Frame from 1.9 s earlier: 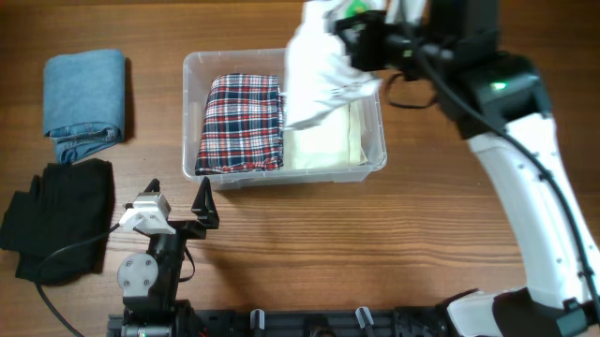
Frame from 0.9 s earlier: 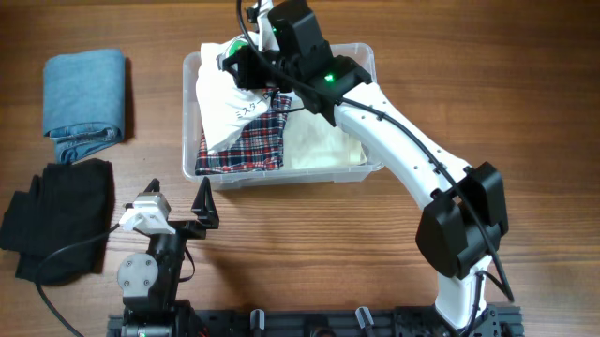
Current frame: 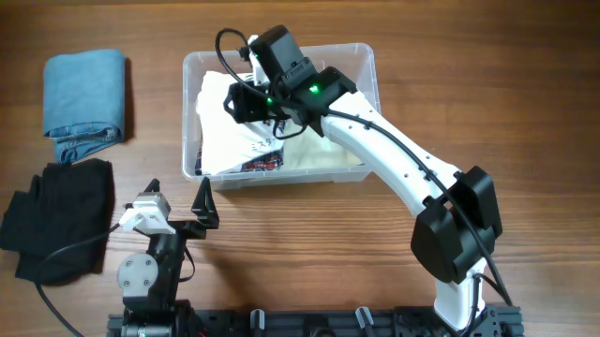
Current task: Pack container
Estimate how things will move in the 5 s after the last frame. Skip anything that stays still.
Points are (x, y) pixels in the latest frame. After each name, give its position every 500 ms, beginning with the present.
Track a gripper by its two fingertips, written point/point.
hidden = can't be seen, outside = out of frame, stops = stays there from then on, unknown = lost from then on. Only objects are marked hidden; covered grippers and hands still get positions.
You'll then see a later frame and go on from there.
robot's right gripper: (227, 106)/(254, 101) (255, 99)/(293, 82) (270, 98)/(270, 98) (249, 114)/(249, 113) (240, 116)/(262, 102) (272, 124)/(292, 116) (304, 125)/(305, 125) (260, 156)/(297, 145) (287, 146)/(328, 136) (269, 104)/(270, 103) (243, 144)/(243, 144)

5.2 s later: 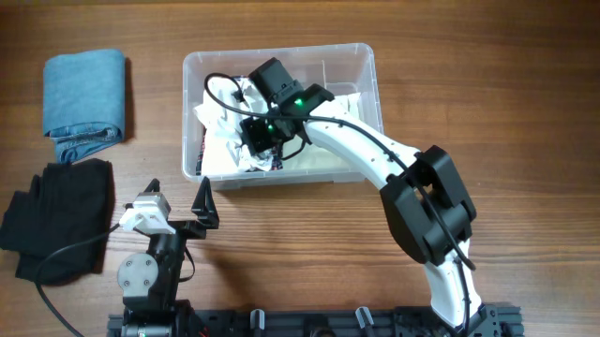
robot's left gripper: (158, 180)/(205, 179) (158, 180)/(205, 179) (158, 180)/(205, 179) (158, 180)/(205, 179) (139, 188)/(191, 182) (126, 172)/(182, 161) (86, 177)/(145, 175) (61, 185)/(119, 189) (68, 186)/(120, 193) (66, 208)/(113, 214) (58, 201)/(94, 206)
robot's right gripper: (243, 142)/(244, 142) (256, 75)/(298, 60) (426, 36)/(473, 50) (480, 41)/(526, 64) stops

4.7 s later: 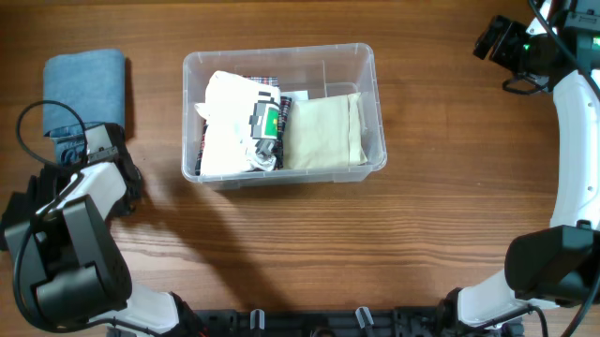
black folded garment: (59, 221) (69, 211) (78, 200) (96, 186) (142, 157) (165, 117) (199, 73) (269, 85) (331, 76) (343, 70) (351, 73)
robot's left gripper: (57, 207)/(104, 211) (68, 202)/(91, 206) (98, 196)/(99, 196) (116, 164)/(117, 164) (144, 140)/(145, 140) (132, 124)/(134, 124) (190, 58)/(191, 58) (267, 79)/(269, 79) (310, 72)/(311, 73) (334, 60)/(335, 61) (339, 68)/(340, 68)

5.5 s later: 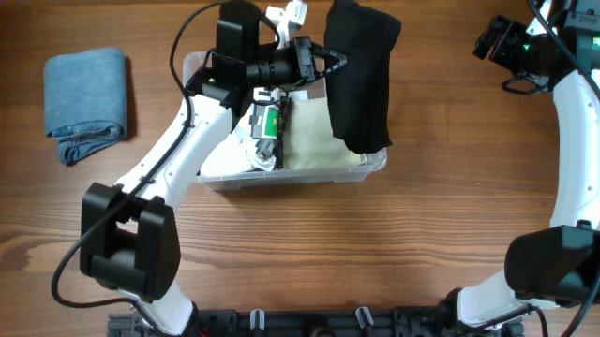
black folded garment: (360, 77) (347, 90) (331, 102) (316, 107) (312, 110) (314, 110) (316, 109) stops
robot's left gripper: (344, 61)/(345, 60) (317, 87)/(317, 86) (305, 102)/(321, 87) (291, 84)/(307, 71) (280, 86)/(302, 76) (283, 88)/(323, 89) (288, 88)/(327, 91) (307, 89)/(345, 97) (309, 99)/(348, 109) (292, 105)/(330, 115) (322, 128)/(338, 133)

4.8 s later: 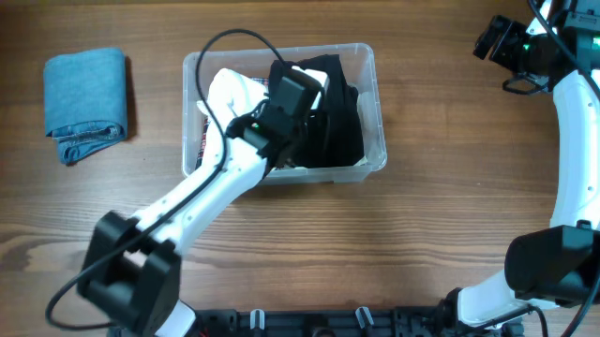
folded blue jeans: (85, 103) (85, 103) (85, 103) (85, 103) (85, 103) (85, 103) (85, 100) (92, 82) (99, 65) (139, 56) (227, 60)
robot's left gripper: (312, 118)/(330, 123) (324, 131)/(343, 135) (299, 78)/(343, 87) (141, 60)/(185, 43) (96, 76)/(143, 65) (101, 99)/(143, 96) (73, 113)/(115, 107) (79, 114)/(105, 110) (100, 108)/(105, 108) (126, 51)/(132, 49) (207, 38)/(209, 36)

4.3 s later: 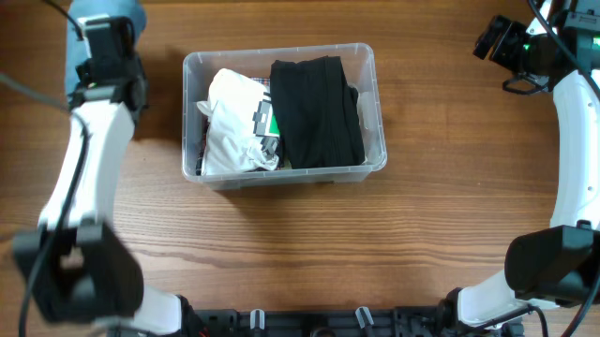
folded blue jeans: (103, 54) (192, 58) (280, 62) (346, 73) (340, 80) (337, 83) (336, 88) (331, 93) (324, 98) (318, 103) (317, 100)
robot's left gripper: (104, 69)/(110, 68) (182, 29)/(185, 27) (260, 57)/(262, 55) (332, 77)/(336, 75) (333, 85)/(336, 82) (325, 100)/(327, 97) (320, 111)/(335, 103) (268, 92)/(281, 86) (290, 84)/(314, 87) (319, 95)/(340, 102) (321, 93)/(359, 107)

